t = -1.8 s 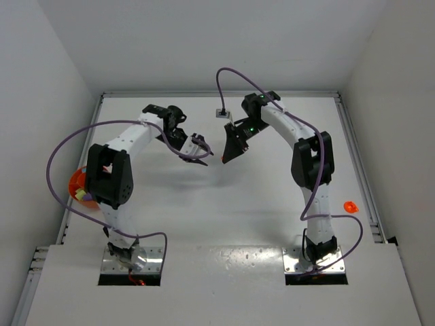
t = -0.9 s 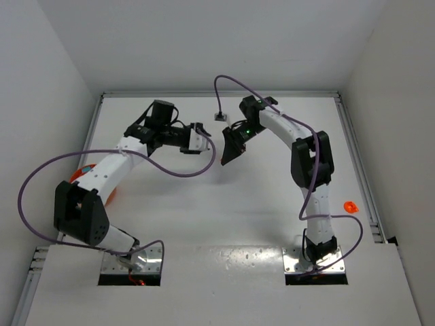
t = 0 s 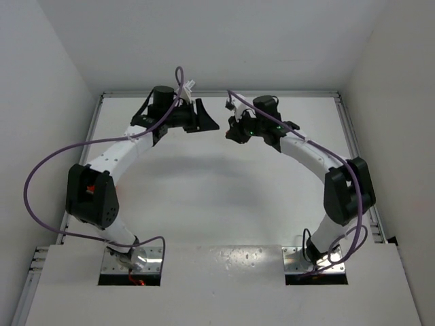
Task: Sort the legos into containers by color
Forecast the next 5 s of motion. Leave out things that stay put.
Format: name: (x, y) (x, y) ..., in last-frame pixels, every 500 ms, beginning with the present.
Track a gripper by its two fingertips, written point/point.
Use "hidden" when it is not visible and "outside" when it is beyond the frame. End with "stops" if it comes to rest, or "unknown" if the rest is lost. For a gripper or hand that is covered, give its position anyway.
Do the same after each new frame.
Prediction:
tiny orange lego: (227, 134) (225, 134) (222, 135) (221, 136) (221, 137) hidden hidden (156, 145) (117, 154) hidden hidden
robot's left gripper: (212, 128)/(219, 127) (216, 127)/(223, 126) (217, 128)/(222, 126) (217, 133)/(222, 132) (218, 136)/(223, 135) (222, 137)/(222, 137) (217, 140)/(217, 140) (156, 135)/(156, 135) (104, 157)/(104, 157) (81, 171)/(81, 171) (85, 178)/(86, 177)
robot's right gripper: (227, 135)/(228, 133) (226, 135)/(227, 132) (220, 137)/(221, 135) (220, 137)/(222, 134) (220, 138)/(221, 135) (219, 140)/(221, 137) (217, 142)/(224, 131) (232, 153)/(240, 141) (239, 158)/(246, 146) (234, 152)/(239, 141) (234, 154)/(239, 143)

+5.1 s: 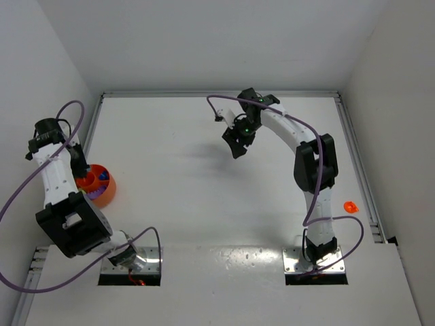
robot's left gripper: (85, 176)/(85, 176) (83, 175)/(89, 174) (97, 153)/(103, 152) (162, 117)/(168, 120) (189, 108)/(195, 111) (187, 112)/(193, 116) (186, 115)/(192, 119) (186, 116)/(192, 120) stops
robot's right gripper: (235, 157)/(240, 147) (234, 157)/(240, 147) (248, 155)/(255, 146) (306, 168)/(316, 161) (346, 191)/(356, 188) (351, 200)/(358, 198) (345, 205)/(353, 203) (344, 206)/(352, 203) (346, 201)/(354, 199) (345, 204)/(352, 202) (347, 205)/(352, 203)

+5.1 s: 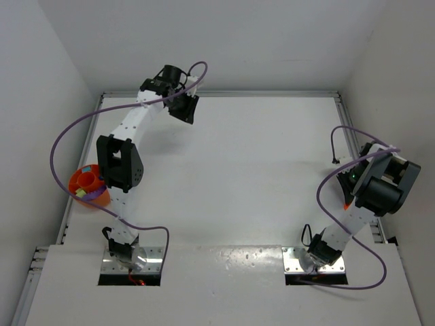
round orange lego piece: (350, 206) (344, 206) (313, 172) (274, 138) (257, 122) (251, 120) (249, 119) (246, 120) (244, 123) (203, 121) (131, 146)
robot's left gripper: (187, 120)/(194, 123) (187, 124)/(194, 127) (184, 128)/(189, 129) (207, 125)/(213, 126) (233, 121)/(241, 122) (238, 119)/(246, 119) (241, 120)/(249, 121) (243, 120)/(248, 121) (247, 121)/(247, 121) (205, 121)/(205, 121) (116, 142)/(116, 142)
robot's right gripper: (347, 205)/(351, 203) (343, 203)/(346, 202) (314, 169)/(316, 169) (277, 136)/(279, 138) (258, 118)/(259, 120) (254, 116)/(255, 118) (251, 115)/(252, 116) (250, 116)/(251, 117) (248, 115)/(250, 117) (253, 113)/(261, 119) (253, 115)/(263, 117)

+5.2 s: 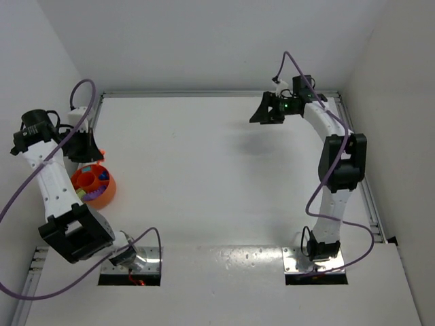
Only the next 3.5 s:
round orange lego piece: (100, 156) (90, 179) (88, 181) (90, 179) (89, 179) (89, 181) hidden hidden
robot's left gripper: (103, 157)/(103, 157) (93, 174)/(93, 174) (88, 177)/(88, 177) (92, 176)/(92, 176) (91, 175)/(91, 175) (89, 175)/(94, 173) (87, 157)/(99, 155) (157, 125)/(174, 133)
robot's right gripper: (251, 121)/(261, 122) (248, 122)/(256, 124) (245, 126)/(254, 127) (245, 127)/(255, 128) (246, 128)/(255, 128) (244, 128)/(254, 129) (247, 130)/(258, 130) (286, 139)/(302, 136)

